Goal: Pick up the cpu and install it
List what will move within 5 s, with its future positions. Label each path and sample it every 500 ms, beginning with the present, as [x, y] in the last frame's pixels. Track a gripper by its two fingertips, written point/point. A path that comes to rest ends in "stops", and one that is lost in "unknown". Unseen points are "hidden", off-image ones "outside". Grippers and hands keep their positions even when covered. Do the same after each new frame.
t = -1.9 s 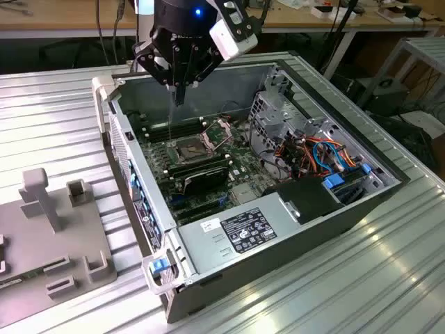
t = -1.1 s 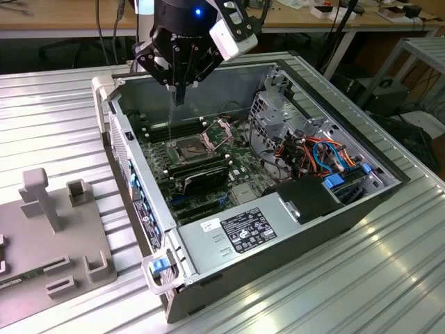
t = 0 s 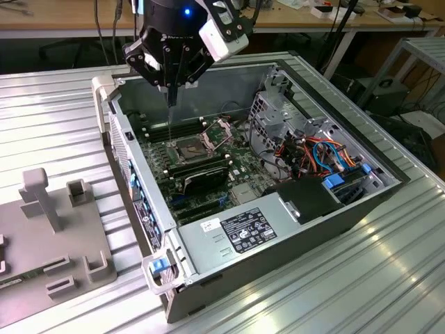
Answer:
gripper: [172, 102]/[171, 102] [162, 103]/[162, 103] [154, 104]/[154, 104] [145, 106]/[145, 106] [135, 107]/[135, 107] [124, 109]/[124, 109] [112, 111]/[112, 111] [100, 113]/[100, 113] [89, 115]/[89, 115] [79, 117]/[79, 117] [71, 118]/[70, 118]

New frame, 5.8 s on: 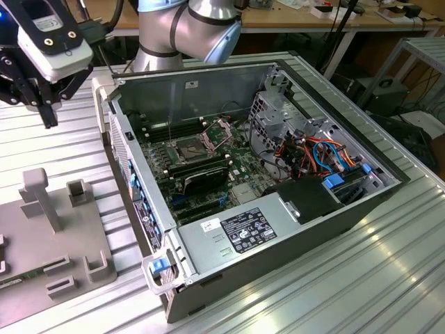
gripper: [52, 121]/[51, 121] [38, 123]/[38, 124] [27, 125]/[27, 125] [10, 128]/[10, 128] outside outside outside outside outside outside outside

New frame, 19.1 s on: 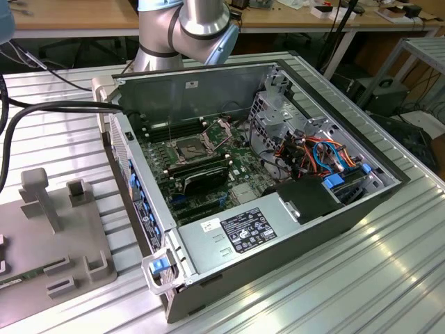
gripper: outside outside outside outside outside outside [3, 249]/outside stops

